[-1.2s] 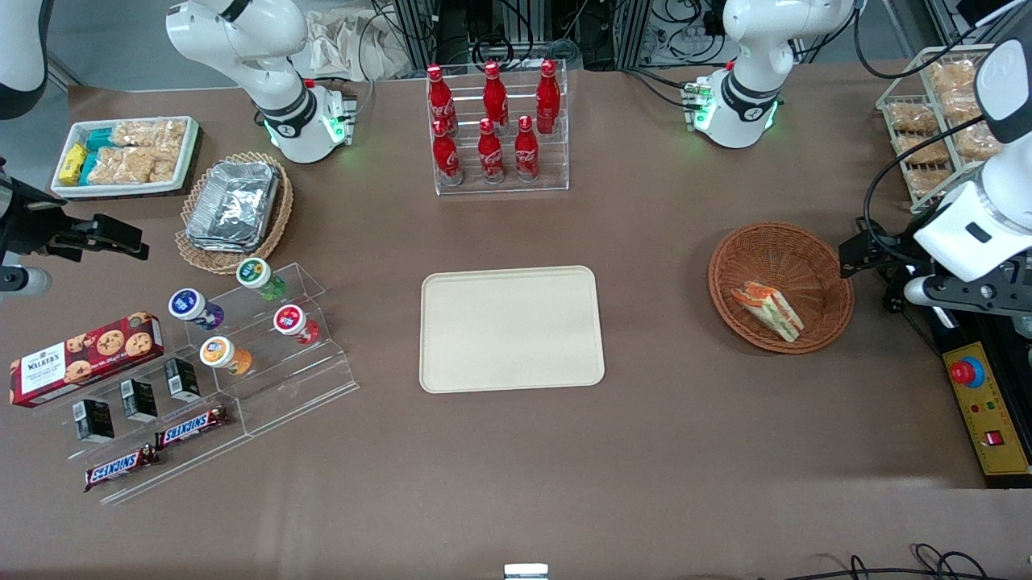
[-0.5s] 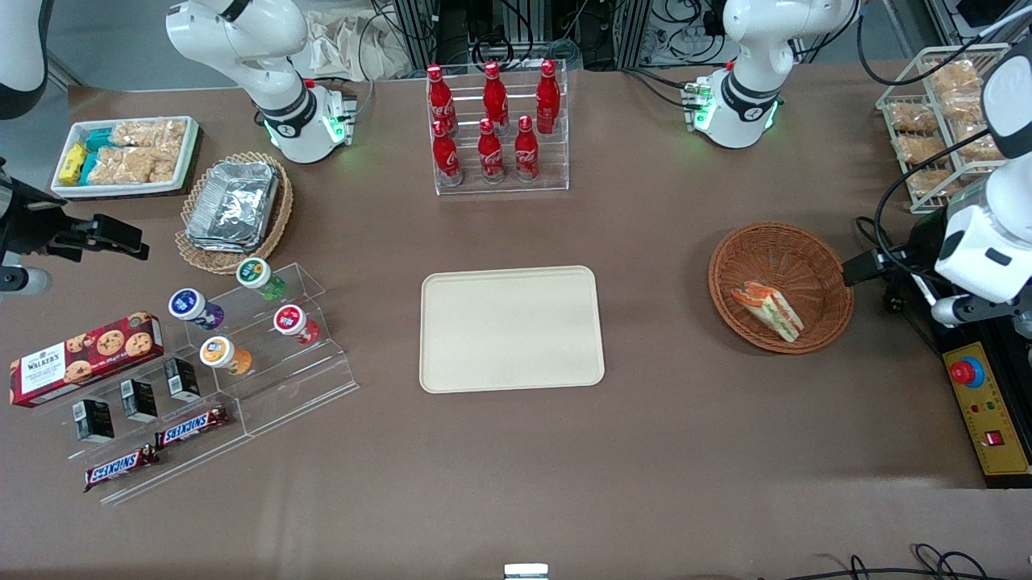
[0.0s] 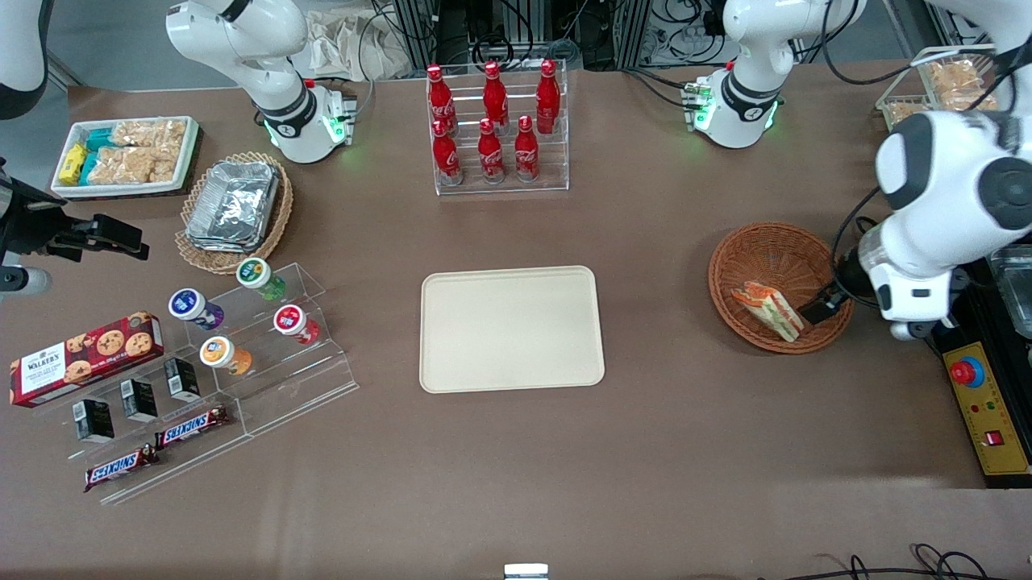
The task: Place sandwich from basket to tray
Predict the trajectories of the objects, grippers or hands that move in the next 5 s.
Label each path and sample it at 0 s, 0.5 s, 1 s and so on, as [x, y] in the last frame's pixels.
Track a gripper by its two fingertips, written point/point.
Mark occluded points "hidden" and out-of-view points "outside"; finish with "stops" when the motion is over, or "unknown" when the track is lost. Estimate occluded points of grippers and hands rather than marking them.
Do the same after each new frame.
wrapped triangular sandwich: [769, 309] [769, 309] [769, 309] [769, 309] [769, 309] [769, 309] [791, 303] [781, 293] [704, 287] [625, 311] [591, 328]
gripper: [804, 314]/[835, 278] [786, 317]/[806, 279] [778, 326]/[797, 289] [765, 329]/[785, 293] [755, 324]/[777, 291] [758, 318]/[769, 302] [781, 304]/[787, 297] [803, 287]/[813, 280] [699, 278]/[709, 274] [600, 301]/[609, 300] [579, 315]/[588, 314]

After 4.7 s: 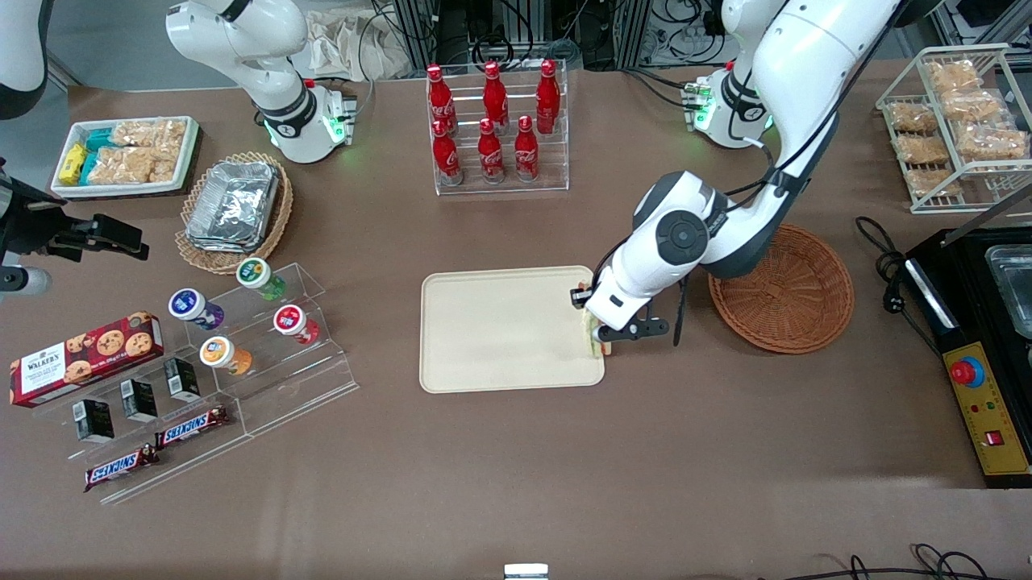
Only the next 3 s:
gripper: [586, 307]/[595, 306] [578, 320]/[587, 319] [572, 321]/[581, 320] [561, 327]/[596, 322] [588, 327]/[635, 313] [632, 324]/[683, 303] [781, 290]/[843, 278]

